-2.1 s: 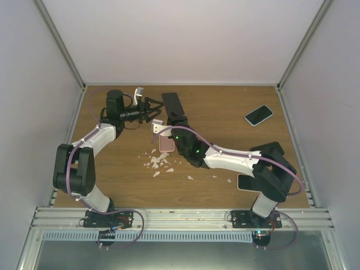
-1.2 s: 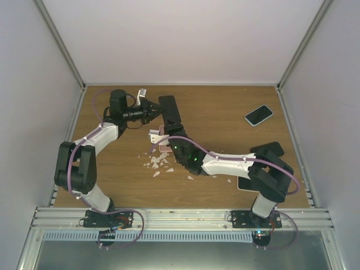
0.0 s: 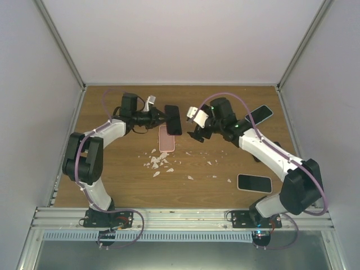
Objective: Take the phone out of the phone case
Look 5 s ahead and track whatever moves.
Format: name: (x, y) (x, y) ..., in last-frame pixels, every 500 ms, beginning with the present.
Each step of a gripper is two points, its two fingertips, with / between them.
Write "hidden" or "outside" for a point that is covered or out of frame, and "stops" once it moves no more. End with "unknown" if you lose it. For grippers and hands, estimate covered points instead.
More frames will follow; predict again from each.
black phone: (173, 120) (181, 134) (183, 138) stops
robot's left gripper: (169, 118)/(169, 118) (177, 132)/(178, 132) (180, 135)/(180, 135) (181, 134)/(183, 133) (177, 137)/(184, 133) (176, 136)/(185, 132) (174, 125)/(184, 122) (172, 116)/(182, 115) (172, 116)/(182, 115) (169, 118)/(179, 116) (167, 117)/(178, 115)
robot's right gripper: (188, 133)/(197, 112) (196, 142)/(203, 124) (195, 140)/(203, 123) (195, 139)/(202, 122) (195, 139)/(202, 123) (194, 139)/(202, 123) (203, 131)/(214, 116) (243, 120)/(260, 113) (254, 118)/(270, 120) (255, 117)/(270, 121) (252, 111)/(266, 115)

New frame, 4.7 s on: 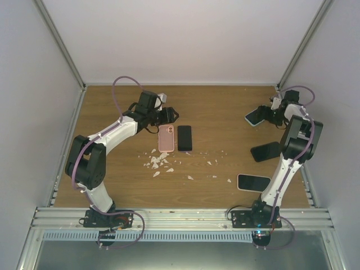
light blue phone case: (258, 115) (250, 111) (234, 112) (230, 116) (229, 117) (232, 121) (229, 125) (220, 135) (213, 150) (210, 152) (208, 150)
black phone: (258, 115) (250, 111) (234, 112) (230, 116) (229, 117) (232, 121) (229, 125) (220, 135) (213, 150) (210, 152) (208, 150)
robot's left gripper: (168, 118)/(178, 115) (166, 117)/(177, 114) (167, 117)/(177, 114) (167, 117)/(177, 114) (167, 117)/(177, 114) (167, 117)/(177, 114) (172, 118)/(182, 115) (181, 120)/(189, 120) (186, 129)/(190, 130) (195, 144)/(198, 146) (199, 149)/(201, 151)
robot's right gripper: (254, 115)/(269, 120) (245, 110)/(259, 112) (225, 114)/(239, 109) (221, 120)/(233, 112) (224, 121)/(234, 114) (227, 124)/(236, 116) (224, 131)/(232, 121) (219, 142)/(222, 127) (213, 157)/(211, 141) (212, 160)/(207, 143) (213, 160)/(208, 144)

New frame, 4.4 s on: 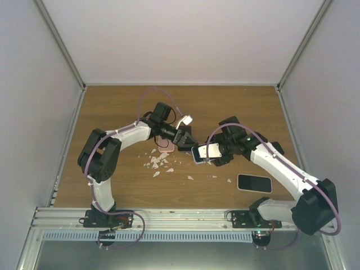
light blue phone case: (210, 152) (208, 151) (207, 149) (204, 145) (192, 122) (181, 100) (169, 77) (169, 78) (171, 80) (174, 83) (180, 86)
black phone: (210, 152) (208, 151) (207, 149) (204, 145) (192, 122) (181, 100) (169, 77) (169, 78) (171, 80) (174, 83) (180, 86)
robot's left gripper: (194, 143)/(198, 145) (199, 149)/(201, 151) (201, 150)/(201, 150) (194, 142)/(194, 142) (173, 110)/(173, 110) (159, 89)/(159, 89) (155, 84)/(156, 84) (156, 87)/(156, 87) (158, 88)/(158, 88) (161, 91)/(162, 91) (161, 94)/(163, 96)
robot's right gripper: (212, 160)/(207, 143) (213, 160)/(207, 144) (214, 160)/(208, 143) (210, 154)/(205, 132) (197, 120)/(203, 96) (194, 82)/(205, 66) (189, 76)/(193, 72) (174, 79)/(176, 76) (174, 76)/(174, 76) (175, 76)/(175, 76) (182, 78)/(182, 78)

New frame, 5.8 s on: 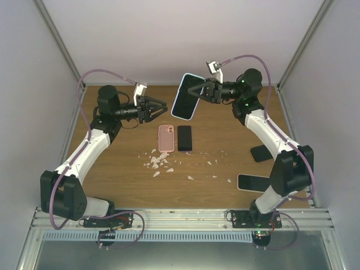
robot's left gripper: (165, 104)/(167, 109) (171, 106)/(171, 112) (171, 107)/(172, 112) (171, 106)/(172, 111) (168, 105)/(170, 109) (171, 109)/(171, 116) (173, 108)/(173, 115) (173, 106)/(174, 111) (173, 104)/(174, 107) (173, 104)/(174, 106) (174, 107)/(175, 109)

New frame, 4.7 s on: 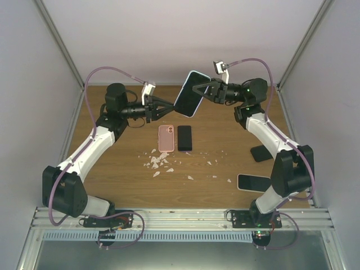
light blue phone case: (192, 94) (185, 98) (179, 101) (178, 102) (177, 105) (168, 103) (157, 102) (156, 99) stops
black phone: (192, 94) (184, 99) (179, 102) (178, 103) (177, 104) (169, 102) (157, 101) (156, 98) stops
robot's left gripper: (173, 105)/(174, 108) (175, 108)/(176, 110) (176, 109)/(176, 111) (177, 111)/(177, 112) (176, 113)/(176, 113) (170, 110)/(170, 110) (158, 109)/(159, 109) (157, 106)/(157, 105) stops
robot's right gripper: (192, 89)/(192, 88) (184, 94)/(183, 93) (179, 96)/(178, 96) (178, 98)/(177, 97) (184, 96)/(184, 96) (189, 95)/(189, 94) (179, 103)/(179, 102) (170, 111)/(171, 112) (167, 114)/(168, 116) stops

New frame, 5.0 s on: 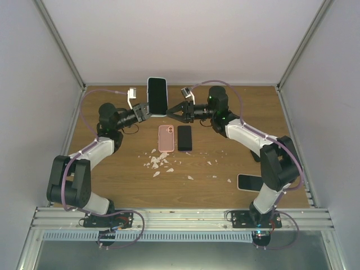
light blue phone case: (157, 97) (164, 100) (166, 101) (167, 102) (165, 102) (159, 101) (155, 99) stops
black phone: (157, 96) (164, 99) (166, 101) (167, 102) (170, 102) (176, 102) (192, 108) (200, 125) (201, 132) (202, 134) (202, 137)
robot's left gripper: (159, 105)/(160, 105) (163, 106)/(163, 106) (166, 110)/(167, 110) (168, 111)/(168, 111) (166, 111)/(167, 111) (158, 108)/(159, 108) (154, 106)/(155, 106) stops
robot's right gripper: (166, 113)/(167, 115) (166, 112)/(167, 114) (166, 110)/(166, 112) (168, 108)/(168, 109) (169, 110)/(169, 111) (175, 110)/(175, 110) (192, 113)/(193, 113) (202, 134)/(202, 134) (200, 141)/(201, 142) stops

